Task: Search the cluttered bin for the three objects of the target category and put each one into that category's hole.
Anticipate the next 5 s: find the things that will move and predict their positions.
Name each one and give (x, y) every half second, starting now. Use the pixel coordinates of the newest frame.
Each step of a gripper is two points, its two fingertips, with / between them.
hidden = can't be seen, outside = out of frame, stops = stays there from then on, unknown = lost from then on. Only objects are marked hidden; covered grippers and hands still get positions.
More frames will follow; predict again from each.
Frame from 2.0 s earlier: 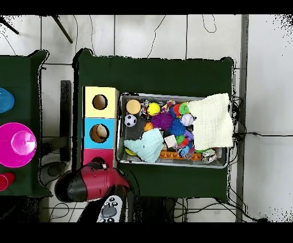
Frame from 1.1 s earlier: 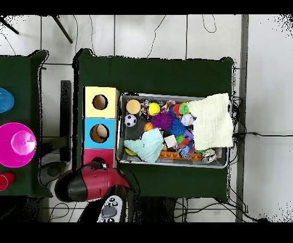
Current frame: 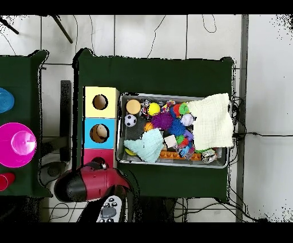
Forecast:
gripper: (102, 162)/(102, 162) (101, 161)/(101, 161) (100, 163)/(100, 163) (100, 166)/(100, 166) (105, 161)/(105, 161) (110, 154)/(110, 154) (115, 149)/(115, 149) (123, 142)/(123, 142) (129, 138)/(129, 138) (134, 131)/(134, 131) (139, 129)/(139, 129)

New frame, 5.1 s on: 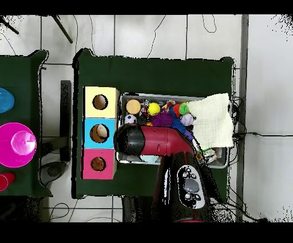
gripper: (139, 129)/(139, 129) (143, 129)/(143, 129) (146, 129)/(146, 129) (140, 129)/(150, 129) (140, 128)/(150, 128) (142, 132)/(151, 131) (142, 136)/(151, 135) (143, 138)/(151, 137) (143, 138)/(151, 137) (147, 138)/(147, 138) (146, 138)/(146, 138)

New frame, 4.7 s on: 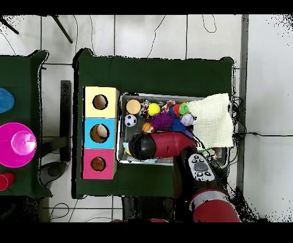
light blue cloth: (146, 146) (146, 145) (148, 143) (154, 141) (161, 138) (168, 135) (171, 133) (172, 131) (172, 129) (181, 127) (186, 125)
gripper: (146, 138)/(146, 138) (147, 136)/(147, 136) (152, 133)/(152, 133) (160, 132)/(160, 132) (169, 130)/(169, 130) (178, 126)/(178, 126) (180, 121)/(180, 121) (176, 119)/(176, 119) (176, 119)/(176, 119) (186, 117)/(186, 117) (193, 116)/(193, 116)

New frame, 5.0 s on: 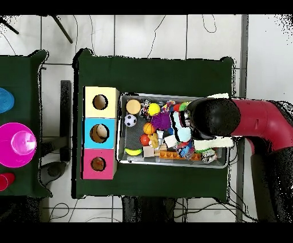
gripper: (193, 116)/(193, 116) (193, 115)/(195, 114) (188, 116)/(199, 113) (185, 115)/(196, 113) (175, 118)/(186, 115) (166, 120)/(176, 116) (161, 119)/(171, 115) (162, 119)/(171, 115) (161, 122)/(170, 118) (155, 124)/(164, 120) (152, 125)/(160, 121)

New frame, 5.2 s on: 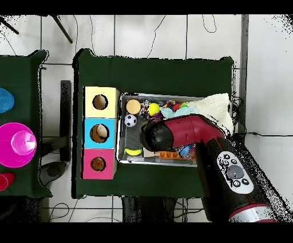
gripper: (152, 125)/(160, 121) (154, 127)/(162, 123) (156, 131)/(164, 127) (157, 132)/(165, 128) (159, 134)/(167, 131) (156, 141)/(163, 137) (152, 144)/(160, 140) (150, 141)/(158, 137) (148, 143)/(156, 139) (151, 142)/(153, 141) (154, 143)/(154, 142)

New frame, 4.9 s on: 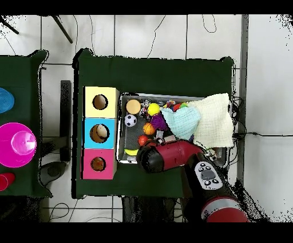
gripper: (154, 143)/(154, 142) (154, 141)/(154, 141) (156, 139)/(156, 139) (155, 139)/(155, 139) (142, 137)/(143, 137) (128, 139)/(128, 139) (122, 144)/(122, 144) (119, 146)/(119, 146) (113, 153)/(114, 153) (110, 159)/(110, 158) (106, 158)/(106, 158)

